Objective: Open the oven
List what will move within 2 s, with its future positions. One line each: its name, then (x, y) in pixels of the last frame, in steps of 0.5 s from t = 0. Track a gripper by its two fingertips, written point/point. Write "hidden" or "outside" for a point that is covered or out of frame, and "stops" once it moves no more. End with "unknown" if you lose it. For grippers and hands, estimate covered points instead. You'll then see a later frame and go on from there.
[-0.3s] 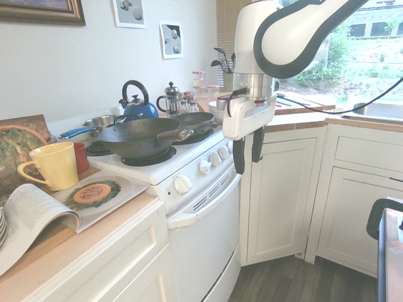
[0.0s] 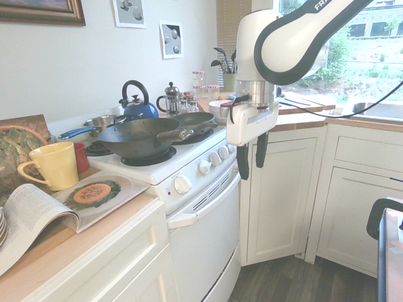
black two-finger robot gripper: (245, 180)/(260, 168) (247, 218)/(264, 204) (223, 202)/(241, 191) (213, 202)/(229, 191) (207, 202)/(222, 191)

